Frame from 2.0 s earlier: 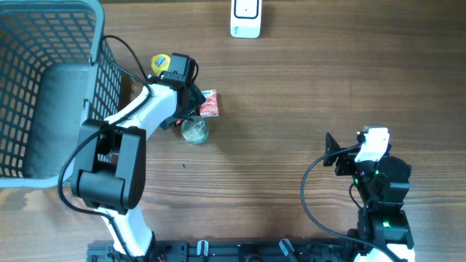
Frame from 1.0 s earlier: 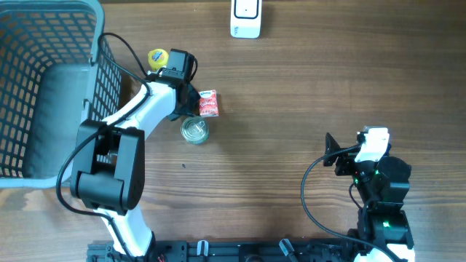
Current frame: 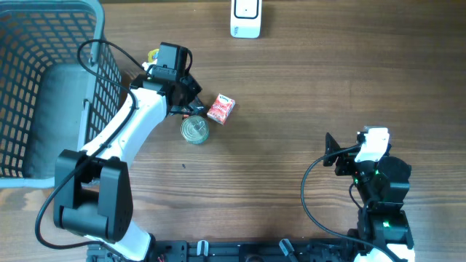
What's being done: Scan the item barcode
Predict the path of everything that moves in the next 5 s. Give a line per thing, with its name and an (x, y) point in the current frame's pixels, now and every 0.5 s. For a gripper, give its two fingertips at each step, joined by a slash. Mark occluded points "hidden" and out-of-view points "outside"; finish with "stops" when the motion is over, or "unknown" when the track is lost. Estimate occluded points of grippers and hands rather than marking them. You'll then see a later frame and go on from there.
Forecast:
robot's left gripper: (189, 93)/(189, 92) (167, 101)/(193, 79) (169, 104)/(194, 84) (177, 105)/(195, 91) (178, 107)/(201, 89) (176, 114)/(203, 98) (165, 107)/(195, 99) (167, 103)/(199, 101) (171, 102)/(197, 98) (181, 100)/(187, 99) (182, 99)/(187, 99)

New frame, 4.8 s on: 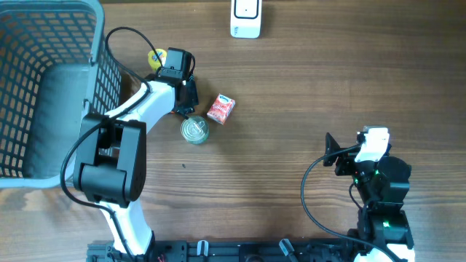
flat foil packet: (185, 98) (185, 98) (186, 92) (200, 89) (221, 81) (240, 70) (247, 60) (247, 61) (248, 61) (248, 56) (248, 55)
robot's left gripper: (182, 99)/(187, 99) (182, 99)/(187, 98) (183, 95)/(189, 94) (198, 93)/(203, 91) (223, 92)/(227, 90) (245, 72)/(247, 68) (249, 66)/(250, 61) (250, 66)/(251, 62) (250, 66)/(251, 61) (251, 59)/(252, 53) (251, 59)/(252, 53)
robot's right gripper: (328, 135)/(364, 133) (328, 135)/(364, 133) (328, 135)/(364, 133) (328, 135)/(364, 133) (328, 135)/(364, 133) (328, 134)/(364, 133) (331, 126)/(350, 140) (314, 131)/(326, 142) (307, 108)/(299, 120) (284, 77)/(276, 96) (276, 54)/(269, 79)

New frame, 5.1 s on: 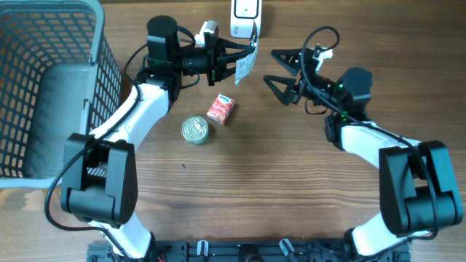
flat foil packet: (248, 55) (248, 55) (247, 55) (246, 54) (246, 54) (246, 57) (250, 61) (262, 62) (235, 80) stops
robot's left gripper: (251, 59)/(252, 53) (251, 59)/(252, 53) (251, 59)/(251, 53) (250, 58)/(251, 53) (251, 58)/(251, 53) (250, 61)/(251, 50) (250, 71)/(253, 40) (243, 66)/(245, 37) (234, 68)/(240, 42) (221, 76)/(251, 71) (185, 69)/(221, 66)
robot's right gripper: (272, 54)/(266, 78) (263, 42)/(260, 64) (252, 45)/(250, 64) (253, 42)/(251, 57) (253, 43)/(251, 55) (252, 44)/(251, 54) (254, 52)/(254, 61) (279, 53)/(279, 56) (288, 69)/(294, 81) (282, 87)/(295, 95) (292, 78)/(322, 76)

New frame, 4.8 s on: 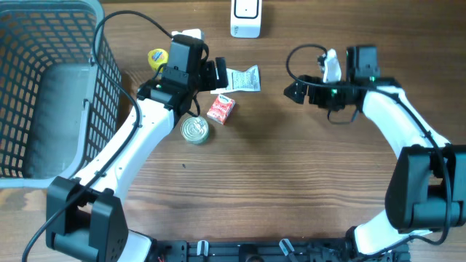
robot's left gripper: (189, 68)/(225, 65) (179, 80)/(215, 78) (164, 88)/(200, 84) (164, 88)/(200, 84) (154, 84)/(190, 78) (154, 88)/(190, 82) (154, 88)/(190, 82) (154, 86)/(190, 81) (154, 83)/(190, 77) stops
robot's right gripper: (286, 93)/(309, 99) (294, 71)/(326, 59) (270, 73)/(295, 55) (267, 77)/(293, 58) (259, 76)/(278, 51) (246, 75)/(254, 44) (253, 88)/(257, 58) (249, 96)/(249, 67) (244, 88)/(244, 70) (243, 85)/(244, 75) (238, 84)/(241, 76)

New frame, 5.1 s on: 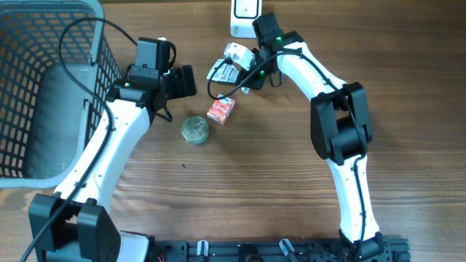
flat foil packet: (232, 75) (240, 69) (236, 30) (235, 16) (251, 4) (252, 3) (247, 4) (243, 6) (238, 11) (237, 15) (256, 7)
robot's left gripper: (152, 83)/(188, 77) (143, 79)/(179, 71) (143, 71)/(181, 64) (143, 75)/(181, 68) (143, 79)/(180, 71) (143, 81)/(180, 72) (143, 85)/(180, 73) stops
robot's right gripper: (237, 84)/(240, 76) (248, 77)/(252, 71) (238, 40)/(242, 37) (232, 15)/(233, 18) outside (247, 1)/(246, 10) outside outside/(240, 5) (241, 4)/(238, 12) (237, 5)/(234, 13) (257, 6)/(254, 11)

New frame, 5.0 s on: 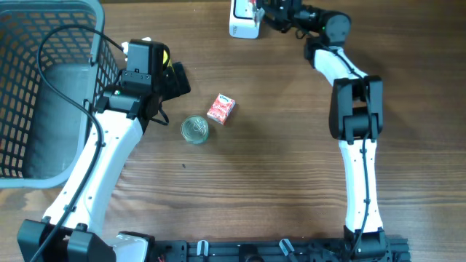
flat foil packet: (256, 7) (314, 9) (350, 11) (373, 14) hidden hidden hidden hidden (459, 16) (454, 56) hidden
robot's right gripper: (257, 6)/(254, 11) (320, 13)/(318, 15) (359, 9)/(355, 15) (378, 11)/(375, 18) outside outside outside outside (458, 27)/outside (440, 78)/(451, 82) (459, 102)/outside

